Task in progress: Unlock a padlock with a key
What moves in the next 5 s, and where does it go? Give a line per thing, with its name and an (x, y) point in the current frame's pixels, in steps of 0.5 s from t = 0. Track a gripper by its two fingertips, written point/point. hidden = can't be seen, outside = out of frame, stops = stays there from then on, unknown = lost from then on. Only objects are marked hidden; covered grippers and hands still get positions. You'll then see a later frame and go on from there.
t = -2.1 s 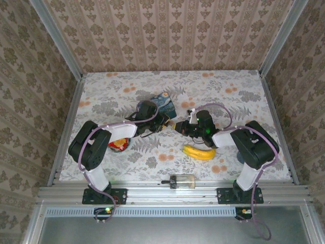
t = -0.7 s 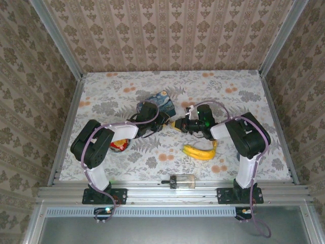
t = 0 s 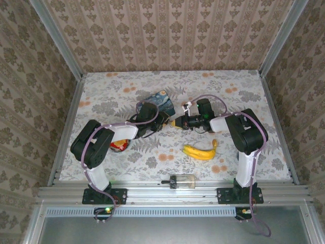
small key: (171, 122) (171, 121) (170, 121) (169, 119) (169, 119) (168, 119) (171, 114) (175, 117) (178, 124) (176, 126) (175, 127)
robot's right gripper: (171, 123)/(171, 123) (171, 122)/(171, 122) (170, 120)/(170, 120) (169, 118)/(169, 118) (169, 117)/(169, 118) (169, 116)/(169, 116) (170, 110)/(172, 110) (174, 113)/(177, 114) (178, 124)/(181, 125) (176, 125)/(178, 125) (175, 126)/(177, 126)

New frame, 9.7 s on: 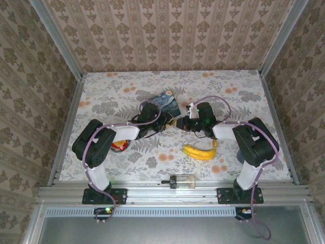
blue Starry Night pouch: (161, 107) (159, 106) (158, 104) (157, 104) (154, 104) stops
small padlock: (171, 122) (169, 121) (167, 120) (167, 119) hidden hidden (166, 118) stops
robot's left gripper: (173, 121)/(174, 118) (172, 121)/(174, 118) (170, 119)/(171, 115) (169, 118)/(171, 114) (173, 121)/(176, 113) (165, 130)/(173, 116) (150, 123)/(162, 112) (137, 114)/(152, 106) (130, 106)/(148, 101) (134, 111)/(151, 108) (136, 111)/(152, 106)
robot's right gripper: (173, 123)/(173, 123) (172, 123)/(173, 123) (171, 120)/(171, 120) (170, 119)/(171, 119) (170, 116)/(170, 117) (171, 118)/(171, 118) (170, 117)/(170, 120) (173, 112)/(176, 117) (178, 113)/(186, 115) (167, 116)/(175, 116) (164, 115)/(171, 115)

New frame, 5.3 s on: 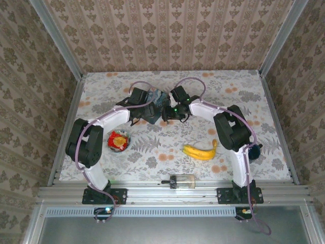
blue Starry Night pouch: (153, 104) (154, 104) (155, 105) (159, 108) (161, 110) (163, 111) (164, 112) (166, 113) (168, 115) stops
small padlock: (166, 118) (166, 118) (166, 119) (168, 123) (169, 126) (169, 127) (168, 128) (170, 130) (173, 132) (176, 133) (176, 131)
small key: (168, 122) (167, 122) (168, 124) (170, 128) (170, 131) (169, 132) (168, 133) (170, 134) (174, 137) stops
robot's left gripper: (138, 111)/(153, 107) (141, 110)/(152, 106) (143, 109)/(151, 106) (142, 113)/(153, 109) (146, 115)/(161, 112) (146, 118)/(162, 114) (146, 119)/(162, 115) (145, 118)/(161, 114) (146, 119)/(163, 117) (150, 117)/(168, 118) (150, 117)/(168, 118)
robot's right gripper: (163, 115)/(170, 115) (164, 117)/(167, 117) (166, 118)/(167, 118) (169, 125)/(170, 125) (169, 126)/(170, 126) (170, 130)/(171, 130) (169, 129)/(169, 129) (167, 127)/(168, 128) (172, 130)/(173, 130) (176, 131)/(177, 131) (176, 129)/(177, 130)

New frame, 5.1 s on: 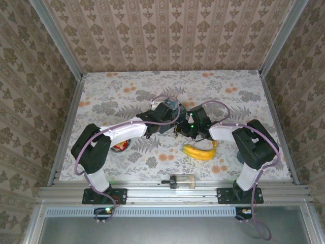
small padlock: (176, 130) (174, 127) (175, 128) (176, 127) (178, 126) (179, 125) (180, 124) (181, 123) (181, 122) stops
small key: (176, 135) (175, 131) (176, 132) (177, 132) (178, 131) (178, 129) (179, 128) (180, 127) (180, 125) stops
robot's left gripper: (150, 117)/(167, 118) (149, 118)/(167, 118) (150, 118)/(162, 118) (151, 118)/(162, 117) (153, 119)/(163, 118) (154, 120)/(164, 118) (154, 120)/(164, 119) stops
robot's right gripper: (176, 128)/(177, 129) (175, 124)/(176, 125) (176, 126)/(177, 126) (177, 126)/(178, 126) (179, 124)/(180, 125) (179, 123)/(180, 123) (180, 121)/(181, 122) (182, 121)/(183, 122) (182, 119)/(183, 120) (183, 116)/(184, 117) (183, 112)/(184, 113)

